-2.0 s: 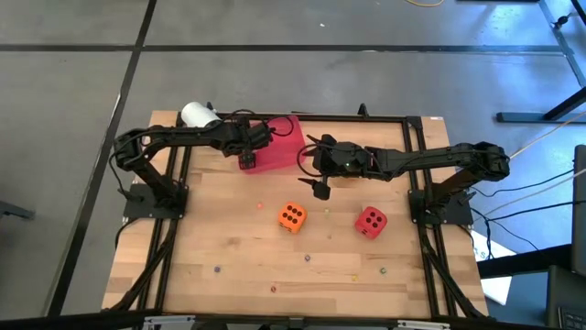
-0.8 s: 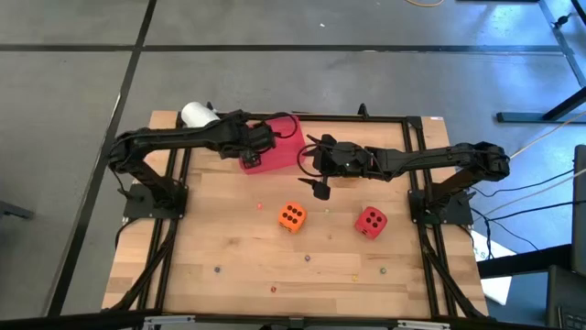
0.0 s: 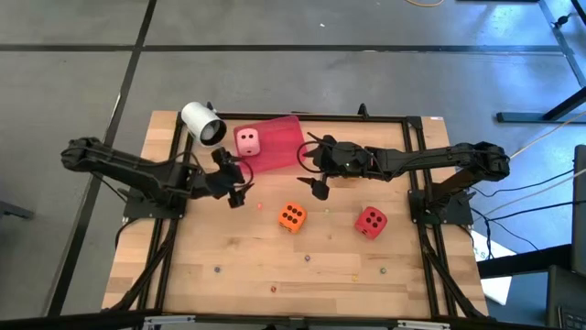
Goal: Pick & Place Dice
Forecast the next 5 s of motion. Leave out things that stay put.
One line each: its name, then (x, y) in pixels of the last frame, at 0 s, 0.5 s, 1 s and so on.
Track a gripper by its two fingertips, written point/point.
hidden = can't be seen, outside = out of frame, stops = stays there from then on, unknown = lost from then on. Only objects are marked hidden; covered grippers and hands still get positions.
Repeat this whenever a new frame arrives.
robot's right gripper: (298, 178)/(303, 156) (307, 176)/(315, 156) (324, 164)/(333, 145) (331, 165)/(337, 144) (330, 165)/(343, 148) (332, 165)/(345, 149) (335, 165)/(349, 147) (346, 165)/(363, 150) stops

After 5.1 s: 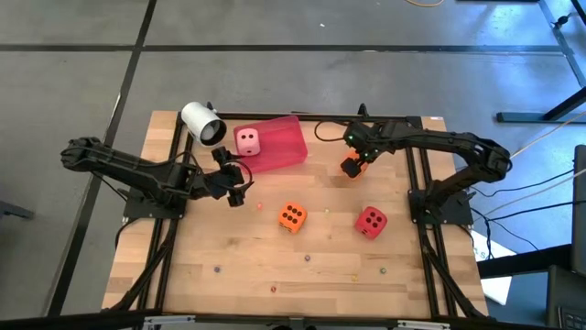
robot's right gripper: (349, 168)/(364, 154) (350, 169)/(365, 155) (352, 168)/(367, 154) (352, 167)/(366, 151) (351, 167)/(366, 153) (349, 167)/(364, 152) (351, 165)/(363, 152) (351, 164)/(363, 152) (346, 165)/(357, 153) (340, 164)/(349, 154) (344, 168)/(359, 155)

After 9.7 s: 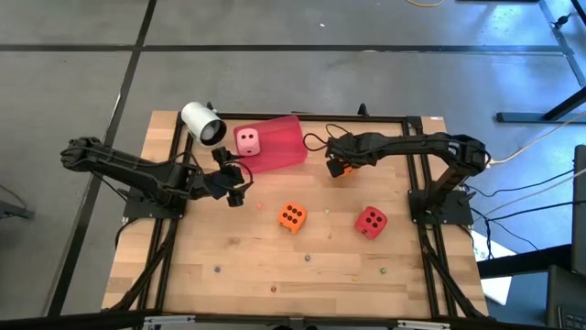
orange foam die: (344, 162) (343, 160) (323, 163) (305, 153) (287, 143) (272, 135) stops
robot's left gripper: (245, 157)/(253, 181) (245, 157)/(253, 181) (245, 157)/(253, 181) (245, 157)/(253, 181) (245, 157)/(253, 181) (245, 157)/(253, 181) (254, 156)/(264, 180) (254, 151)/(265, 174) (257, 145)/(264, 159) (268, 139)/(271, 144) (266, 137)/(267, 139)
robot's right gripper: (341, 164)/(361, 155) (340, 165)/(356, 154) (323, 171)/(336, 157) (299, 152)/(308, 133) (285, 152)/(291, 133) (279, 145)/(282, 126) (278, 147)/(280, 127) (276, 144)/(277, 125) stops

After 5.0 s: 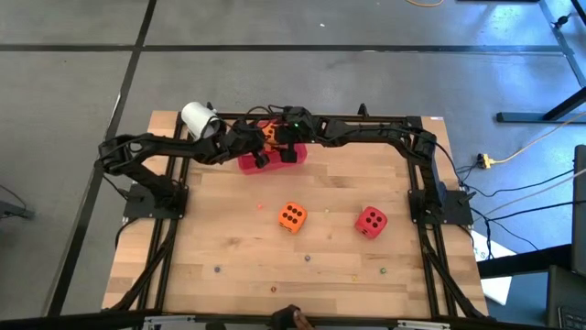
robot's left gripper: (266, 137)/(267, 139) (268, 133)/(268, 134) (272, 155)/(273, 157) (276, 169)/(277, 181) (279, 184)/(276, 204) (282, 182)/(278, 207) (300, 185)/(292, 211) (302, 188)/(296, 214) (304, 191)/(298, 218) (306, 201)/(299, 226) (304, 207)/(294, 229)
robot's right gripper: (273, 146)/(274, 124) (289, 141)/(292, 120) (294, 158)/(298, 138) (325, 162)/(335, 142) (332, 192)/(337, 169) (351, 199)/(352, 173) (384, 171)/(388, 145) (376, 168)/(382, 142) (373, 173)/(378, 147) stops

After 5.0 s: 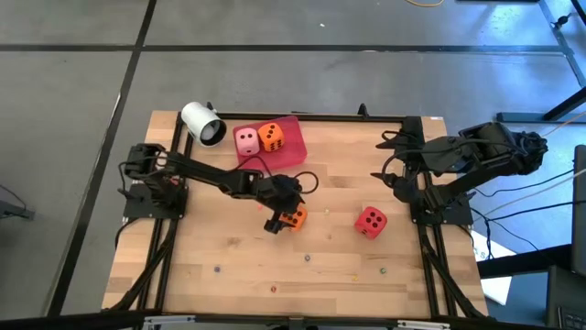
orange foam die: (293, 216) (294, 216) (294, 216) (295, 213) (294, 210) (293, 207) (292, 205) stops
robot's left gripper: (304, 207)/(294, 229) (303, 207)/(293, 228) (303, 209)/(292, 230) (305, 202)/(299, 226) (297, 200)/(302, 223) (294, 199)/(301, 221) (288, 196)/(298, 216) stops
robot's right gripper: (372, 174)/(377, 148) (368, 176)/(373, 150) (366, 177)/(371, 151) (366, 177)/(371, 151) (366, 177)/(371, 151) (367, 180)/(371, 153) (364, 180)/(369, 154) (349, 210)/(350, 186) (335, 223)/(329, 201) (333, 215)/(327, 193) (334, 217)/(327, 195)

